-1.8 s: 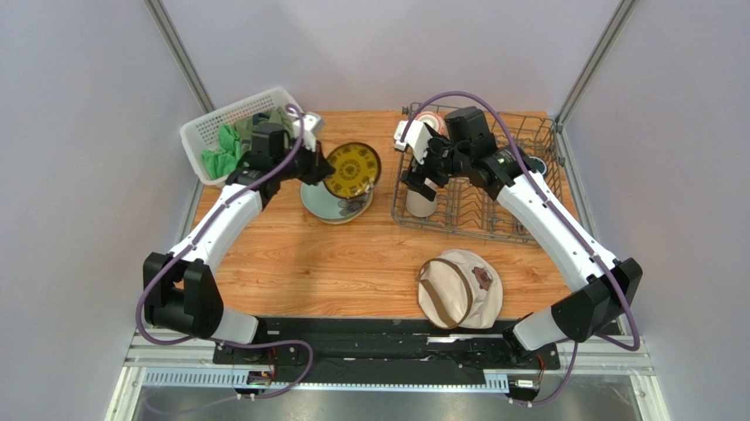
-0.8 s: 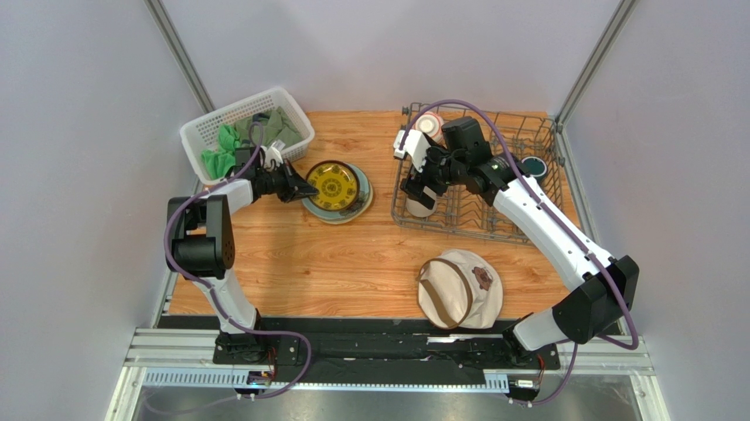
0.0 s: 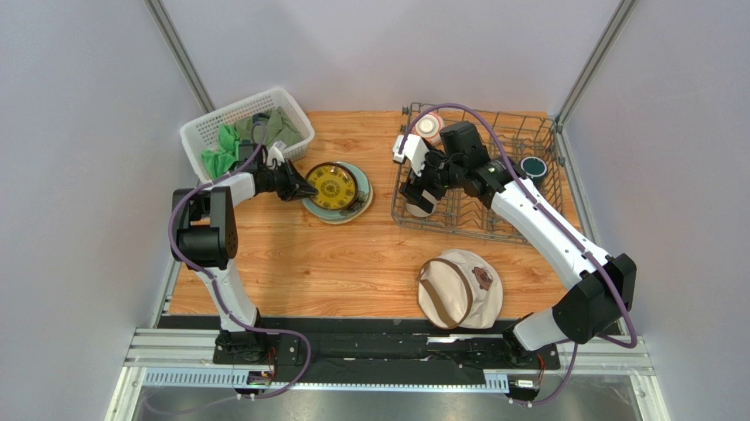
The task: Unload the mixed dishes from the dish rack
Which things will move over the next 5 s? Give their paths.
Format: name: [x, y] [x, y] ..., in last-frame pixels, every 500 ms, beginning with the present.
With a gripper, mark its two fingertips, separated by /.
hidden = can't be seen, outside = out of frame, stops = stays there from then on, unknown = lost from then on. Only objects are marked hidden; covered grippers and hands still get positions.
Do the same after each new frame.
beige cup: [421, 199] [421, 199] [421, 199] [421, 199] [421, 199] [421, 199] [421, 199] [421, 198] [421, 197] [420, 189] [414, 162]
robot's left gripper: [316, 192]/[317, 192] [314, 193]/[317, 191] [306, 196]/[315, 190] [307, 196]/[318, 191] [309, 193]/[320, 189] [308, 193]/[320, 190] [304, 193]/[317, 190] [300, 188]/[314, 186] [294, 181]/[315, 179] [291, 179]/[316, 180] [313, 171]/[335, 186]
robot's right gripper: [407, 202]/[418, 173] [407, 203]/[418, 174] [407, 202]/[419, 173] [412, 199]/[427, 168] [413, 193]/[430, 163] [414, 196]/[430, 167] [416, 195]/[432, 167] [416, 198]/[432, 172] [415, 194]/[426, 176] [416, 186]/[428, 168] [419, 156]/[436, 139]

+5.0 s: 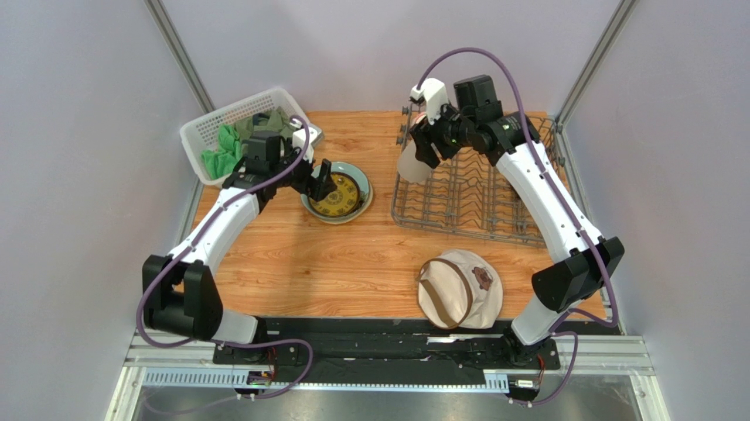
beige cup: [415, 161] [407, 165] [398, 170] [396, 173] [391, 177] [392, 176] [374, 167] [334, 166] [281, 180] [268, 201] [262, 192]
robot's left gripper: [313, 171]/[335, 186] [333, 160]/[352, 189] [347, 166]/[362, 198] [359, 164]/[372, 195] [371, 168]/[379, 184] [376, 175]/[376, 175] [363, 173]/[363, 173] [315, 168]/[315, 168] [258, 178]/[258, 178] [252, 201]/[252, 201] [246, 188]/[246, 188]
robot's right gripper: [419, 156]/[436, 139] [423, 154]/[434, 148] [418, 157]/[419, 154] [417, 160]/[416, 157] [413, 165]/[411, 162] stops

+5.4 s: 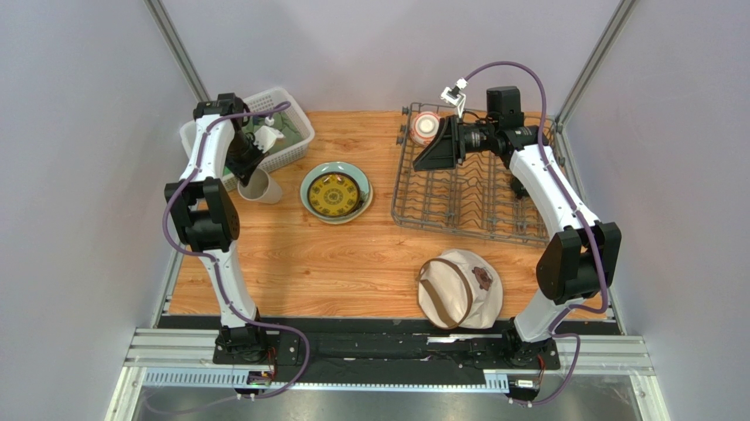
robot's left gripper: [245, 184]/[245, 184] [248, 188]/[248, 188] [251, 190]/[253, 191] [250, 191]/[255, 197] [251, 182]/[259, 190] [251, 174]/[263, 186] [248, 155]/[267, 173] [252, 162]/[274, 179] [256, 169]/[279, 185] stops
robot's right gripper: [415, 167]/[413, 163] [415, 167]/[413, 164] [415, 167]/[413, 164] [415, 167]/[413, 164] [414, 167]/[414, 164] [413, 168]/[421, 163] [442, 150]/[472, 139] [492, 162]/[527, 162] [508, 183]/[542, 189] [508, 190]/[537, 197] [512, 189]/[532, 194]

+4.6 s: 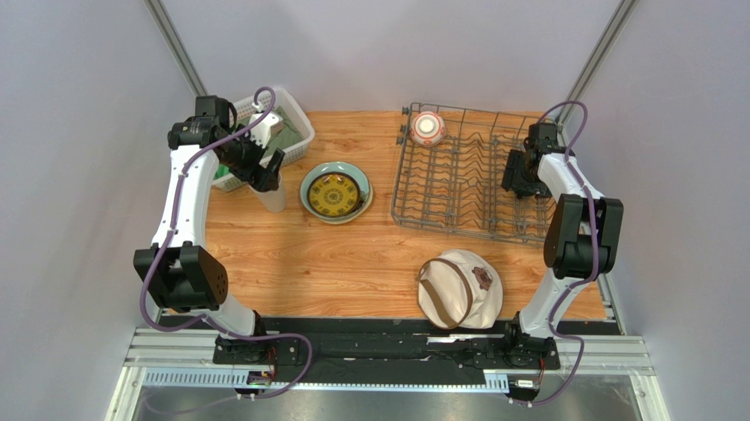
dark green mug: [530, 175] [530, 175] [530, 175] [525, 175] [523, 175] [513, 159] [471, 135] [434, 147] [409, 161] [395, 173] [394, 174]
robot's left gripper: [255, 171]/[278, 187] [257, 176]/[280, 192] [258, 179]/[280, 195] [259, 182]/[281, 198] [260, 180]/[283, 196] [263, 168]/[287, 187] [303, 168]/[323, 196] [337, 154]/[355, 185] [361, 145]/[378, 178] [368, 147]/[384, 174] [380, 165]/[381, 167]
robot's right gripper: [509, 190]/[536, 196] [514, 190]/[531, 194] [517, 189]/[528, 192] [521, 191]/[524, 192] [518, 191]/[522, 191] [512, 177]/[516, 178] [474, 154]/[476, 155] [442, 166]/[443, 167] [419, 182]/[419, 183] [407, 194]/[407, 195] [404, 198]/[404, 199]

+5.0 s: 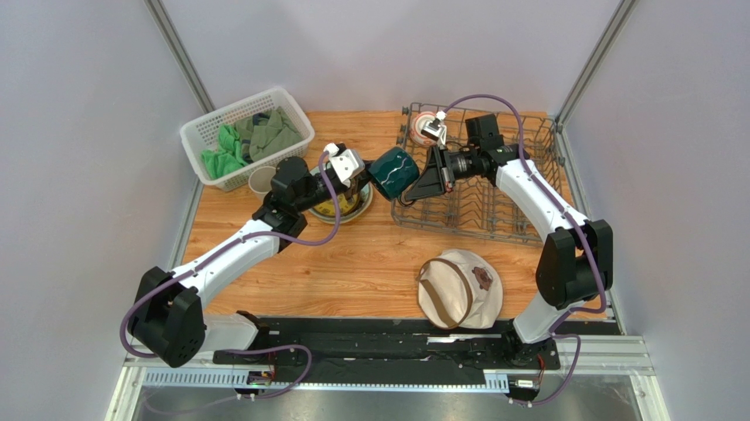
dark green mug: [394, 174] [390, 177] [372, 183] [328, 194] [275, 236] [257, 243] [258, 237] stops
robot's left gripper: [380, 165]/[381, 167] [378, 167]/[379, 168] [361, 174]/[362, 175] [310, 183]/[311, 184] [266, 222]/[266, 223] [248, 236]/[248, 237] [248, 228]/[248, 229] stops

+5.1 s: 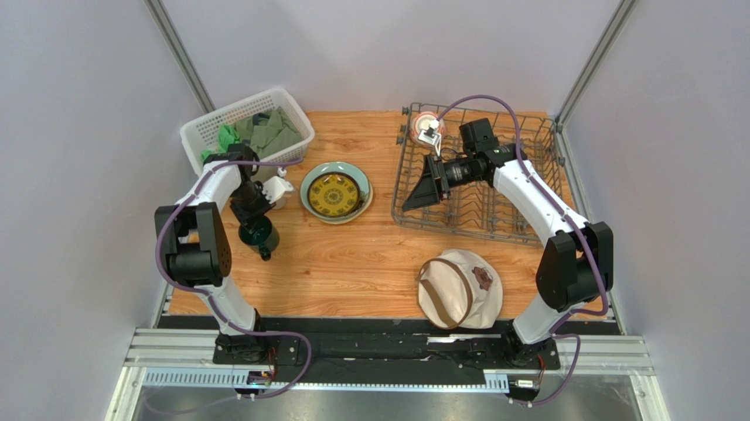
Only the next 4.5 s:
robot's left gripper: [248, 227]/[250, 229] [247, 224]/[250, 228] [246, 222]/[250, 228] [244, 211]/[250, 218] [235, 178]/[256, 200] [235, 177]/[260, 199] [236, 176]/[262, 197] [236, 175]/[263, 194] stops
robot's right gripper: [402, 208]/[405, 206] [402, 208]/[405, 206] [402, 208]/[405, 206] [404, 207]/[413, 201] [422, 174]/[448, 163] [433, 138]/[461, 126] [429, 139]/[455, 125] [420, 138]/[444, 124] [416, 133]/[439, 119] [416, 131]/[435, 119]

